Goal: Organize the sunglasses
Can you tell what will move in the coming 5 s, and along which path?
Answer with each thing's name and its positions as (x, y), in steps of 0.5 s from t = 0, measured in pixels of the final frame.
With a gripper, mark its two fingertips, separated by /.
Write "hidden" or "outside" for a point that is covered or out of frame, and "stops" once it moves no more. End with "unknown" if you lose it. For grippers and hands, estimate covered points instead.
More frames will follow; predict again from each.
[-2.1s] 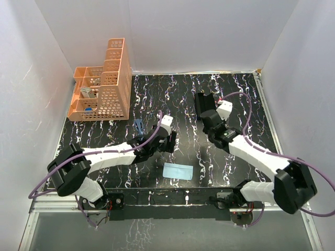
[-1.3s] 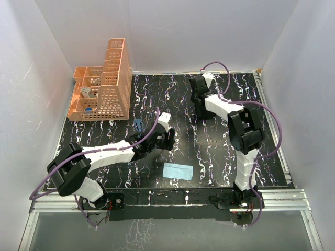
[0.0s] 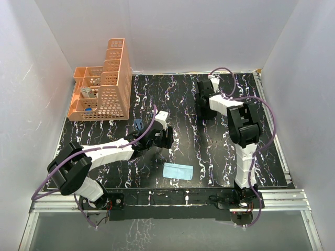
black glasses case: (205, 106) (204, 108) (199, 113) (190, 119) (177, 123) (177, 123) (179, 125) (179, 125) (180, 125) (182, 128) (184, 131)
robot's left gripper: (163, 137)/(173, 140) (163, 137)/(173, 140) (160, 135)/(170, 138) (147, 135)/(158, 135) (142, 135)/(153, 135) (142, 135)/(153, 135) (144, 136)/(155, 136) (149, 131)/(159, 130) (153, 132)/(162, 132) (157, 131)/(166, 130) (158, 130)/(167, 130)
robot's right gripper: (204, 104)/(205, 104) (204, 113)/(205, 113) (192, 118)/(193, 118) (183, 121)/(184, 122) (165, 124)/(166, 124) (164, 124)/(165, 124) (174, 121)/(175, 121) (188, 108)/(189, 109) (183, 105)/(184, 106) (186, 114)/(187, 114) (189, 117)/(190, 117)

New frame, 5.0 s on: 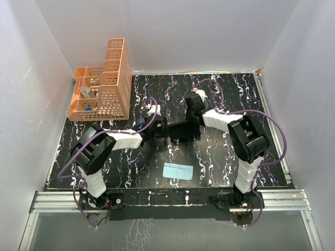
robot's left gripper: (158, 130)/(167, 130) (158, 130)/(167, 130) (156, 130)/(165, 131) (153, 126)/(164, 126) (158, 151)/(168, 154) (156, 165)/(165, 167) (156, 173)/(165, 174) (157, 175)/(166, 176) (158, 174)/(166, 175) stops
robot's right gripper: (189, 117)/(190, 117) (190, 121)/(191, 121) (191, 119)/(192, 119) (192, 119)/(194, 120) (191, 148)/(193, 148) (190, 167)/(193, 167) (193, 173)/(196, 173) (194, 174)/(197, 174) stops

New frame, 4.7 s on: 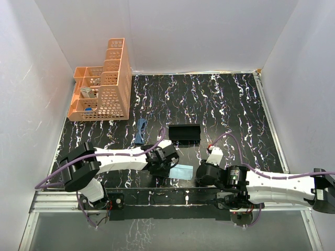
robot's right gripper: (196, 176)/(199, 176) (197, 176)/(199, 176) (197, 175)/(199, 175) (197, 174)/(199, 175) (197, 175)/(199, 175) (195, 174)/(198, 174) (191, 174)/(194, 174) (188, 176)/(191, 176) stops

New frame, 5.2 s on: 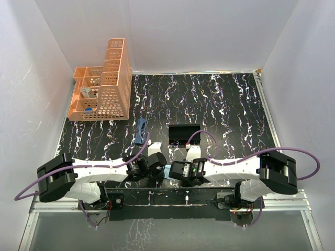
light blue cloth: (176, 172) (176, 172) (177, 171) (177, 169) hidden (179, 150) (181, 141) (181, 135) (182, 129) stops
robot's left gripper: (163, 175)/(164, 175) (164, 174)/(164, 175) (164, 174)/(164, 174) (169, 170)/(169, 170) (171, 161)/(172, 161) (169, 150)/(169, 150) (171, 141)/(172, 141) (171, 134)/(172, 134) (172, 129)/(172, 129) (173, 125)/(173, 125) (174, 127)/(174, 127)
robot's right gripper: (187, 177)/(190, 177) (187, 177)/(189, 177) (187, 177)/(188, 177) (186, 170)/(187, 170) (187, 163)/(188, 163) (192, 147)/(194, 148) (193, 140)/(194, 140) (193, 133)/(194, 133) (194, 128)/(195, 128) stops

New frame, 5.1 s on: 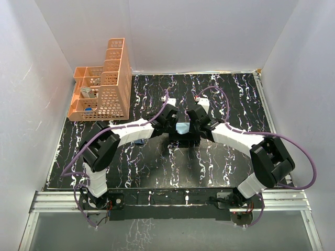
robot's left gripper: (174, 128)/(174, 128) (174, 129)/(174, 129) (174, 129)/(174, 129) (174, 129)/(174, 129) (173, 131)/(174, 131) (174, 132)/(174, 132) stops
robot's right gripper: (193, 127)/(194, 127) (195, 130)/(196, 130) (196, 132)/(197, 132) stops

